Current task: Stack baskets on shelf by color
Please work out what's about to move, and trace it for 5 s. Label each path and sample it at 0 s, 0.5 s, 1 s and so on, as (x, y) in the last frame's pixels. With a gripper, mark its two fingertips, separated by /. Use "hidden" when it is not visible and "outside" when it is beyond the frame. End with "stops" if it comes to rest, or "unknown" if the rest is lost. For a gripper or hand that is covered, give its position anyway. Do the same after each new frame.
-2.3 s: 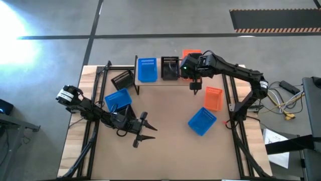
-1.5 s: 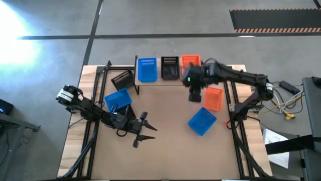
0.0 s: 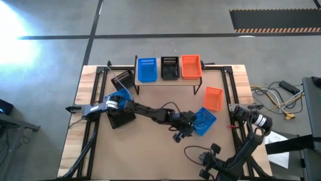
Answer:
blue basket: (202, 121) (197, 121) (188, 117) (164, 97) (155, 79) (148, 65) (148, 66) stops
robot's left gripper: (197, 130)/(194, 135) (196, 131)/(194, 134) (187, 130)/(187, 130) (157, 102)/(157, 102) (145, 66)/(145, 66) (149, 72)/(149, 72) (149, 73)/(149, 74) (147, 70)/(147, 75) (146, 75)/(147, 79) (141, 72)/(142, 77) (133, 92)/(133, 97)
robot's right gripper: (199, 158)/(200, 157) (192, 168)/(192, 167) (192, 168)/(192, 167) (190, 166)/(190, 165) (188, 165)/(189, 164) (188, 165)/(189, 164) (188, 165)/(189, 164) (188, 165)/(189, 163) (188, 165)/(189, 163) (188, 165)/(189, 163) (186, 160)/(186, 159)

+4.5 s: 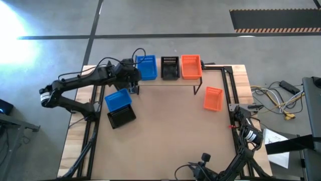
black basket: (121, 116) (121, 116) (121, 116) (122, 116) (122, 116) (123, 116) (132, 117) (155, 106) (167, 72) (169, 66) (168, 67)
robot's left gripper: (141, 72)/(142, 77) (133, 92)/(133, 97) (117, 122)/(116, 126) (109, 122)/(108, 126) (115, 123)/(112, 127) (118, 124)/(116, 127) (129, 133)/(129, 134) (157, 117)/(157, 117) (173, 75)/(173, 75) stops
robot's right gripper: (188, 165)/(189, 163) (186, 160)/(186, 159) (184, 150)/(184, 149) (187, 143)/(189, 139) (185, 144)/(187, 140) (184, 146)/(185, 144) stops

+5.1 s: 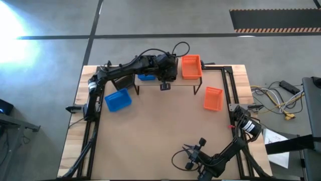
robot's left gripper: (171, 73)/(171, 75) (168, 70)/(168, 74) (170, 76)/(170, 76) (170, 76)/(170, 77) (169, 77)/(168, 83) (167, 77)/(167, 81) (167, 78)/(167, 79) (168, 78)/(168, 79) (165, 72)/(166, 76) (155, 86)/(155, 91) (150, 124)/(149, 129)
robot's right gripper: (183, 147)/(184, 145) (183, 147)/(184, 145) (183, 147)/(184, 145) (183, 147)/(184, 145) (183, 147)/(184, 145) (183, 147)/(184, 146) (183, 147)/(183, 146) (183, 147)/(183, 146) (183, 147)/(183, 146) (195, 140)/(196, 139) (204, 112)/(205, 110)

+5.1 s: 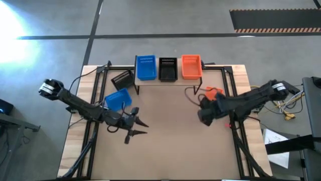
orange basket: (213, 99) (213, 99) (213, 99) (197, 113) (194, 83) (191, 53) (192, 60) (191, 67) stops
robot's left gripper: (149, 126)/(147, 132) (150, 129)/(149, 134) (151, 129)/(149, 134) (150, 129)/(149, 134) (150, 129)/(149, 134) (150, 129)/(149, 134) (150, 129)/(149, 134) (150, 129)/(149, 134) (150, 130)/(149, 135) (134, 119)/(134, 123) (120, 103)/(121, 107)
robot's right gripper: (207, 111)/(208, 109) (208, 111)/(211, 107) (209, 111)/(210, 111) (197, 125)/(197, 125) (185, 84)/(185, 84) (190, 68)/(190, 68) (192, 73)/(192, 73) (193, 75)/(194, 71) (191, 83)/(192, 79) (171, 125)/(171, 122) (165, 140)/(165, 137)

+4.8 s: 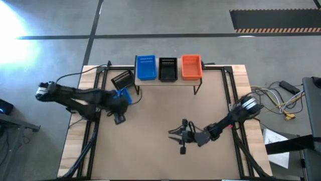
blue basket: (118, 100) (118, 100) (120, 104) (122, 107) (123, 111) (124, 112) (135, 122) (151, 80) (148, 62) (145, 62) (145, 68)
robot's left gripper: (124, 107)/(125, 112) (114, 100)/(116, 103) (127, 113)/(128, 116) (131, 116)/(131, 120) (126, 122)/(126, 126) (126, 123)/(126, 124) (131, 132)/(130, 132) (145, 95)/(145, 96) (148, 71)/(148, 71) (145, 72)/(145, 72) (144, 73)/(144, 75)
robot's right gripper: (168, 136)/(169, 133) (158, 145)/(158, 143) (159, 148)/(160, 145) (168, 147)/(168, 145) (168, 146)/(169, 144) (168, 146)/(169, 144) (178, 150)/(179, 148) (180, 148)/(181, 146) stops

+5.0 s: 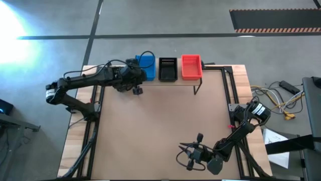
robot's left gripper: (144, 73)/(144, 75) (135, 66)/(136, 69) (119, 83)/(119, 85) (121, 87)/(121, 89) (120, 86)/(120, 88) (119, 89)/(119, 90) (120, 99)/(120, 100) (118, 89)/(118, 91) (123, 90)/(124, 94) (121, 91)/(121, 92) (117, 86)/(117, 86)

